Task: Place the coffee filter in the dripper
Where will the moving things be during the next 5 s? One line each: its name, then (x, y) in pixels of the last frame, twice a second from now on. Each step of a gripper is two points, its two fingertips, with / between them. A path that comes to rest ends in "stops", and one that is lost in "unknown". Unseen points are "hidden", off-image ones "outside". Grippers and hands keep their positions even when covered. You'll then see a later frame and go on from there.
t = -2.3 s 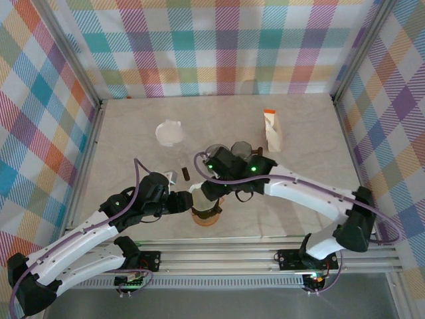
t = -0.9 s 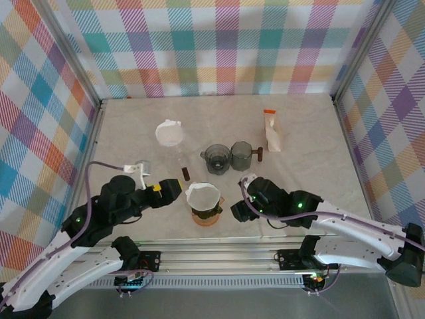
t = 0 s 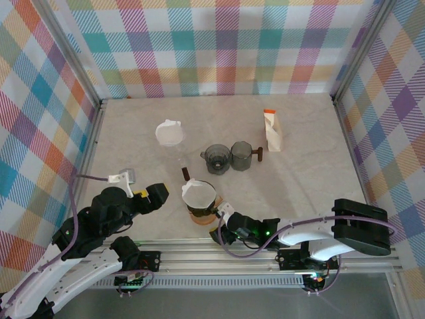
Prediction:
orange glass carafe: (203, 213) (203, 213) (203, 213) (199, 209) (193, 205) (185, 200) (177, 195) stops
dark olive dripper: (201, 199) (201, 199) (201, 199) (195, 196) (188, 192) (180, 187) (173, 181) stops
white paper filter cone: (199, 193) (199, 193) (199, 193) (193, 190) (185, 186) (177, 181) (169, 175) stops
robot's left gripper: (147, 192)/(167, 186) (146, 192)/(166, 187) (146, 192)/(166, 186) (144, 194)/(164, 188) (139, 194)/(158, 188) (138, 193)/(157, 187) (139, 192)/(159, 186) (139, 192)/(159, 186) (140, 193)/(160, 187) (142, 194)/(163, 188) (143, 195)/(164, 189)
robot's right gripper: (211, 230)/(221, 220) (213, 227)/(225, 216) (215, 228)/(223, 220) (206, 223)/(213, 217) (194, 209)/(200, 205) (184, 201)/(192, 196) (198, 192)/(213, 188) (228, 159)/(244, 158) (243, 141)/(258, 140) (241, 142)/(255, 142) (243, 148)/(256, 148)

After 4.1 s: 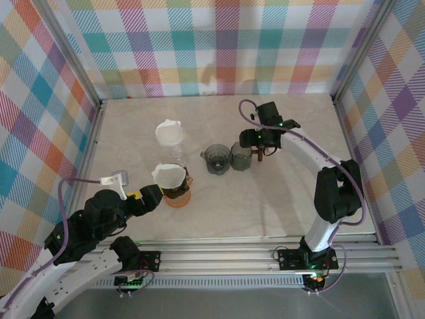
grey glass server with wooden handle: (243, 156) (243, 156) (244, 157) (246, 157) (250, 157) (255, 158) (255, 158) (256, 158) (255, 162) (243, 184) (233, 204)
robot's right gripper: (244, 141)/(260, 140) (240, 143)/(254, 143) (245, 146)/(258, 147) (261, 147)/(268, 148) (260, 161)/(265, 162) (253, 157)/(267, 160) (242, 162)/(258, 167) (246, 162)/(253, 165) (255, 169)/(259, 169) (249, 202)/(253, 201) (241, 216)/(245, 214)

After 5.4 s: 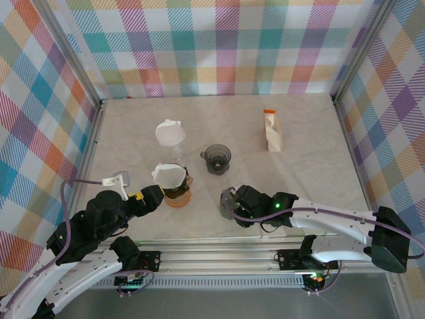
grey glass dripper: (217, 159) (217, 159) (217, 159) (217, 159) (216, 159) (223, 173) (230, 186) (232, 189) stops
robot's right gripper: (237, 215)/(243, 211) (231, 200)/(247, 193) (227, 161)/(242, 162) (226, 158)/(232, 159) (227, 156)/(227, 156) (236, 155)/(237, 155) (242, 180)/(243, 180) (243, 184)/(244, 184) (244, 184)/(245, 184) (244, 185)/(245, 185) (240, 187)/(244, 187)

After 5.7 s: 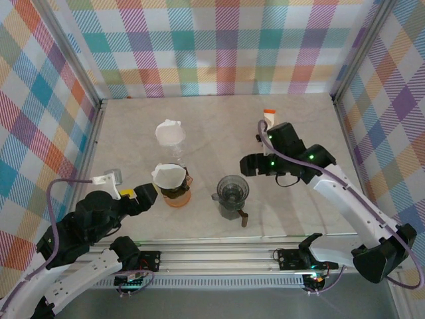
white paper coffee filter: (272, 134) (272, 134) (272, 134) (272, 134) (272, 134) (271, 135) (264, 142) (248, 176) (240, 188) stops
robot's left gripper: (134, 190)/(155, 185) (138, 185)/(160, 181) (142, 184)/(166, 180) (144, 183)/(168, 179) (144, 182)/(168, 179) (144, 182)/(168, 179) (144, 184)/(167, 181) (146, 185)/(168, 183) (163, 183)/(183, 183) (199, 180)/(218, 186) (219, 179)/(234, 185)
robot's right gripper: (243, 166)/(262, 164) (264, 138)/(271, 137) (271, 127)/(276, 126) (269, 127)/(275, 125) (271, 127)/(274, 126) (275, 127)/(276, 126) (270, 138)/(270, 138) (253, 171)/(253, 171) (246, 175)/(246, 175) (247, 174)/(248, 174) (244, 176)/(244, 176)

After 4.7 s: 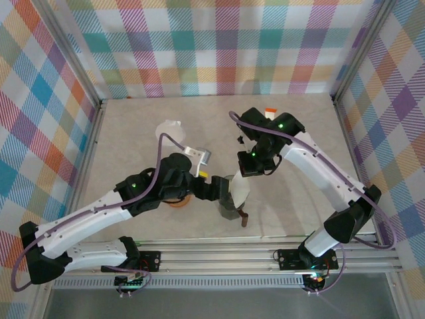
white paper coffee filter: (240, 188) (238, 188) (232, 187) stops
robot's left gripper: (208, 176)/(229, 183) (222, 181)/(234, 185) (223, 182)/(234, 186) (221, 183)/(234, 187) (225, 183)/(237, 187) (218, 184)/(233, 189) (217, 183)/(232, 189) (204, 178)/(220, 183) (194, 180)/(212, 185) (199, 181)/(218, 186) (204, 183)/(222, 188)
robot's right gripper: (245, 175)/(246, 175) (242, 175)/(243, 175) (242, 176)/(251, 174) (237, 179)/(248, 176) (249, 182)/(259, 181) (249, 186)/(261, 184) (239, 182)/(251, 180) (236, 179)/(249, 177) (233, 183)/(240, 181) (240, 181)/(240, 181) (240, 182)/(240, 182)

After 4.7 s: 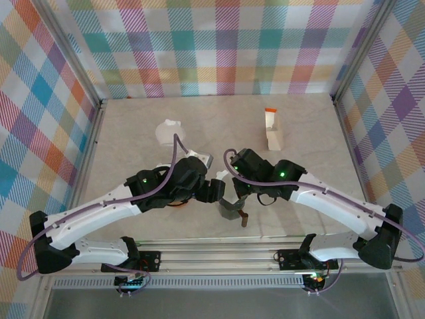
robot's left gripper: (202, 181)/(221, 186) (204, 184)/(222, 188) (207, 188)/(221, 191) (207, 189)/(222, 193) (206, 190)/(222, 193) (201, 186)/(219, 190) stops
robot's right gripper: (240, 181)/(240, 181) (240, 182)/(240, 182) (237, 184)/(244, 180) (235, 184)/(250, 178) (234, 190)/(249, 184) (233, 193)/(248, 187) (233, 193)/(248, 187) (233, 193)/(248, 187) (232, 192)/(248, 185) (238, 182)/(255, 176) (245, 183)/(263, 178)

